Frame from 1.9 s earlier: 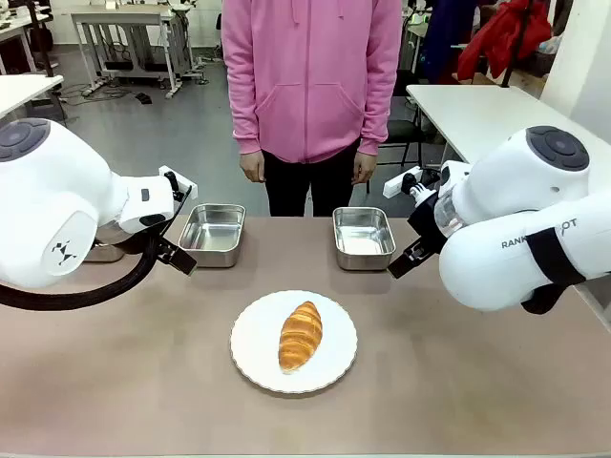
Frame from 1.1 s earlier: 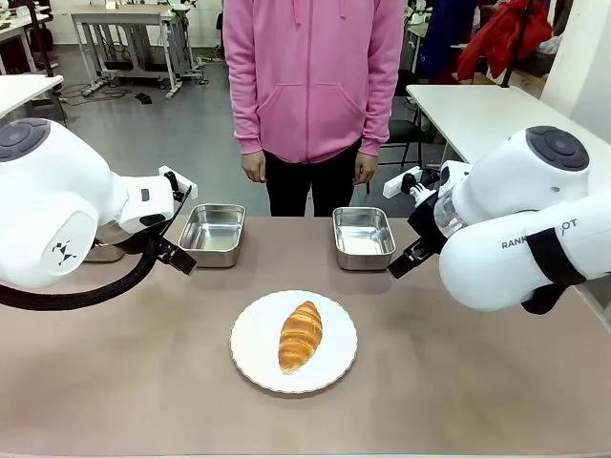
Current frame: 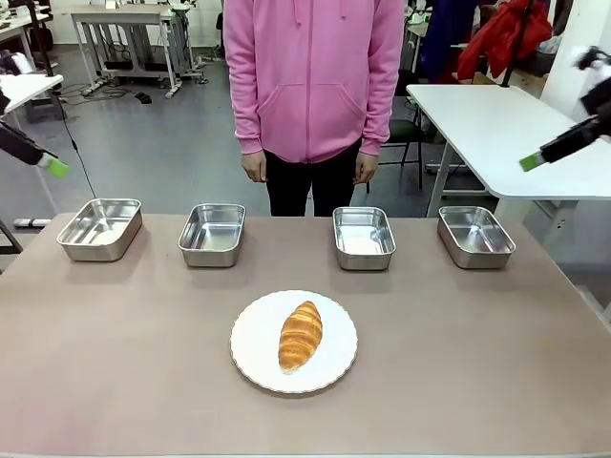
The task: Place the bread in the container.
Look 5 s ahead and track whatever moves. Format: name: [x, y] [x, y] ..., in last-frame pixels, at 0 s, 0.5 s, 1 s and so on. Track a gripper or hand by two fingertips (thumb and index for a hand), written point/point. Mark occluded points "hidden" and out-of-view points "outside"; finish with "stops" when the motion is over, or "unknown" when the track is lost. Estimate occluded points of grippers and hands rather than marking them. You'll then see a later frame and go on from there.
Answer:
robot's left gripper: [72, 175]/[62, 163] [41, 178]/[39, 166] [37, 170]/[35, 158] [28, 144]/[28, 137] [26, 131]/[21, 132] [30, 129]/[21, 131] [34, 133]/[23, 131] [35, 138]/[22, 135] stops
robot's right gripper: [539, 155]/[518, 166] [551, 161]/[538, 171] [553, 154]/[538, 164] [557, 135]/[540, 143] [552, 128]/[535, 135] [553, 125]/[535, 131] [549, 129]/[530, 135] stops

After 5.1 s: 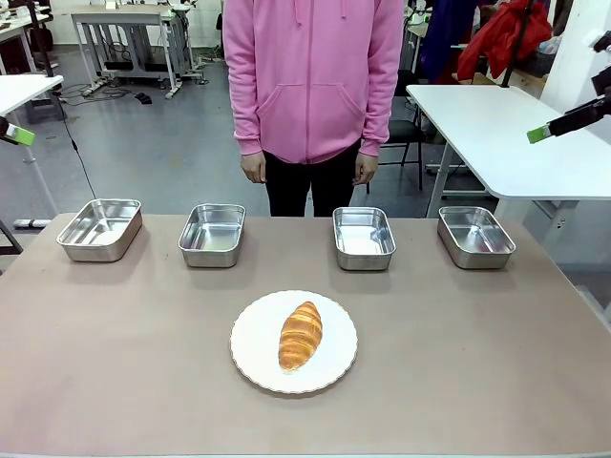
hand on the left: [263, 181]/[259, 183] [263, 181]/[259, 183] [263, 181]/[259, 183] [266, 180]/[261, 182] [273, 178]/[269, 180] [288, 178]/[285, 180] [287, 179]/[284, 181] [272, 183]/[268, 185] [259, 183]/[255, 184] stops
hand on the right: [356, 181]/[360, 184] [355, 181]/[360, 184] [355, 181]/[360, 184] [359, 183]/[368, 193] [356, 188]/[365, 199] [357, 193]/[364, 206] stops
robot's right gripper: [547, 131]/[529, 138] [547, 131]/[529, 138] [547, 131]/[529, 138] [547, 131]/[529, 138] [547, 131]/[529, 138] [547, 131]/[529, 138] [547, 131]/[529, 138] [533, 124]/[512, 130] [476, 142]/[438, 150] [402, 216]/[352, 208] [389, 236]/[340, 224]

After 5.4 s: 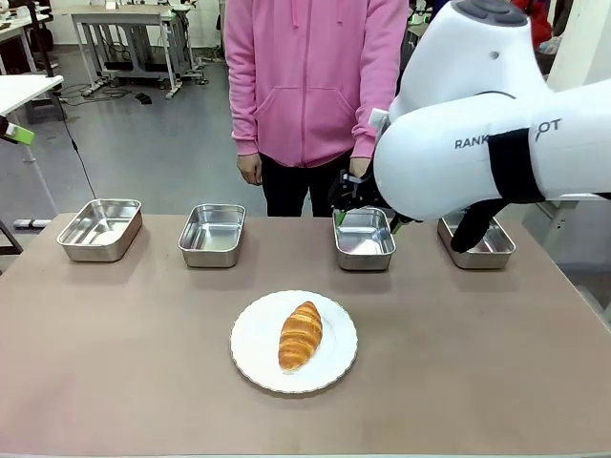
golden croissant: [301, 337] [301, 337] [301, 337] [301, 337] [301, 337] [299, 334] [303, 324] [327, 277] [350, 231] [363, 206] [363, 219]
robot's right gripper: [389, 231]/[339, 220] [339, 292]/[285, 285] [328, 326]/[277, 319] [324, 337]/[275, 329] [325, 341]/[281, 334] [311, 335]/[287, 330] [314, 335]/[286, 329] [314, 301]/[286, 297] [357, 218]/[330, 216] [371, 203]/[348, 204] [371, 221]/[349, 222]

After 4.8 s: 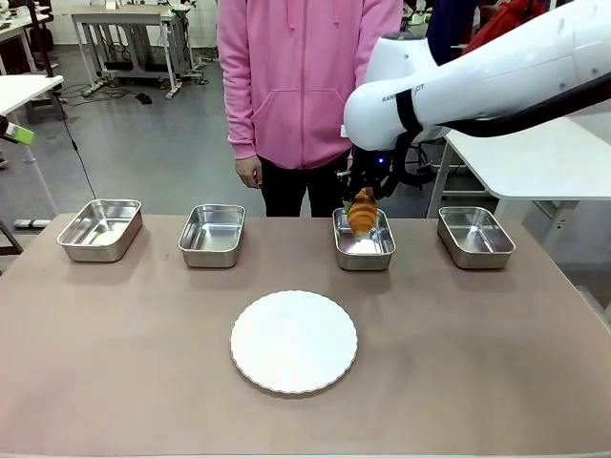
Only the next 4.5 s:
golden croissant: [363, 211] [361, 225] [358, 235] [359, 237] stops
hand on the right: [355, 194]/[364, 208] [355, 194]/[364, 208] [355, 194]/[364, 208] [355, 194]/[364, 208] [355, 194]/[364, 208] [354, 191]/[361, 202] [355, 181]/[360, 187] stops
robot's right gripper: [370, 213]/[348, 214] [374, 224]/[346, 226] [375, 215]/[341, 217] [374, 208]/[338, 210] [372, 209]/[336, 211] [372, 209]/[336, 211] [373, 203]/[336, 205] [403, 210]/[361, 215] [432, 261]/[384, 267] [430, 269]/[384, 276]

